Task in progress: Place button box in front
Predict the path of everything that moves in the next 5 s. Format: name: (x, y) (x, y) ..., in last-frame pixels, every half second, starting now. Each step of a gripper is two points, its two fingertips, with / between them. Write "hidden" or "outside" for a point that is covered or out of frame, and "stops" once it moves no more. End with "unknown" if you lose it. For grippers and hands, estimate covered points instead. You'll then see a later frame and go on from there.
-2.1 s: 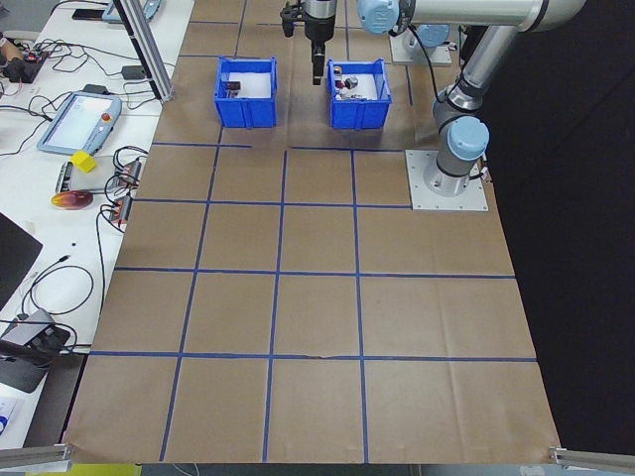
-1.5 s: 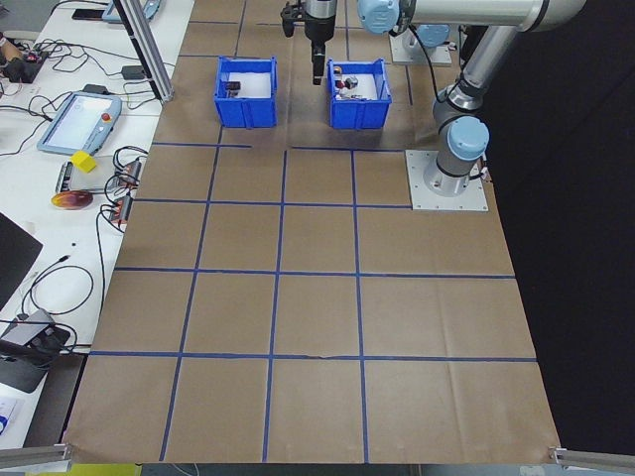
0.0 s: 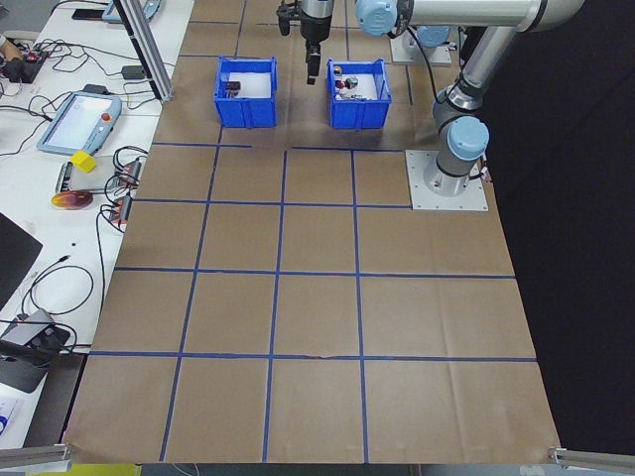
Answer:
blue bin with several buttons: (358, 94) (358, 94) (358, 94) (358, 94) (358, 94) (358, 94) (358, 94) (358, 94) (356, 95) (342, 93) (318, 90)
blue bin with one dark part: (246, 92) (246, 92) (246, 92) (246, 92) (246, 92) (246, 92) (245, 92) (244, 82) (244, 46) (251, 26) (263, 18)
left gripper: outside outside outside outside (258, 65)/(285, 67) (261, 79)/(285, 81) (266, 87)/(282, 88) (270, 76)/(275, 76) (269, 37)/(274, 37) outside outside
right gripper: (311, 84)/(315, 76) (340, 82)/(349, 75) (353, 80)/(368, 77) (364, 78)/(386, 79) (372, 78)/(398, 82) (374, 82)/(400, 85) (376, 87)/(400, 89) (376, 90)/(396, 91) (379, 90)/(389, 91) (367, 88)/(373, 89) (344, 85)/(350, 86)

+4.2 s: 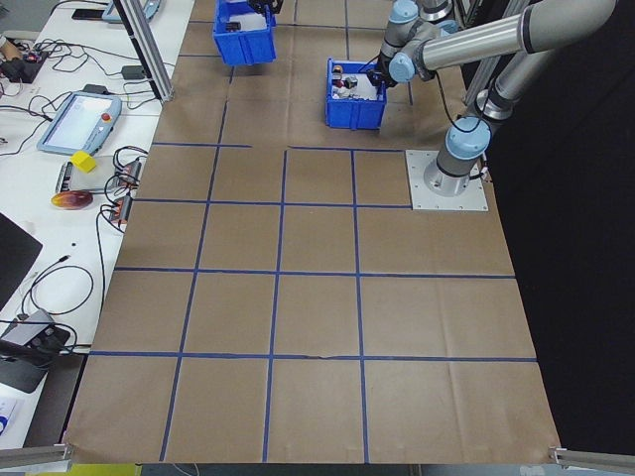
blue bin with several buttons: (355, 95) (332, 92) (308, 88) (285, 85) (264, 82) (243, 79) (247, 78) (252, 77) (252, 80) stops
blue bin with one dark part: (244, 31) (256, 22) (268, 14) (280, 6) (281, 4) (282, 4) (284, 4) (286, 5) (297, 4) (308, 2) (314, 10)
right gripper: (380, 89)/(386, 90) (357, 87)/(363, 88) (334, 84)/(340, 85) (311, 82)/(317, 83) (290, 79)/(295, 80) (269, 76)/(274, 77) (272, 74)/(277, 75) (276, 72)/(281, 73) (272, 75)/(284, 77) (269, 79)/(287, 80) (278, 72)/(294, 70)

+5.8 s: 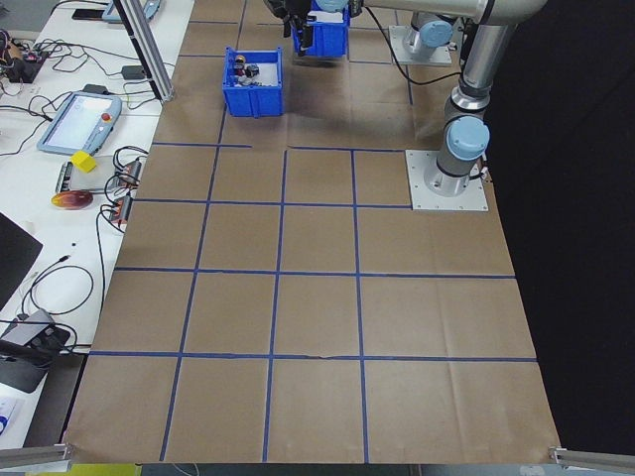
blue bin with one dark part: (321, 26) (325, 36) (328, 53) (331, 68) (333, 74) (336, 78) stops
left gripper: (344, 17)/(349, 17) (350, 27)/(354, 27) (353, 45)/(357, 45) (356, 61)/(360, 61) (357, 68)/(363, 68) (353, 70)/(369, 71) (346, 55)/(364, 56) outside outside outside outside
right gripper: (301, 56)/(307, 47) (314, 52)/(317, 44) (323, 57)/(326, 49) (330, 62)/(333, 54) (329, 66)/(332, 58) (329, 70)/(331, 62) stops

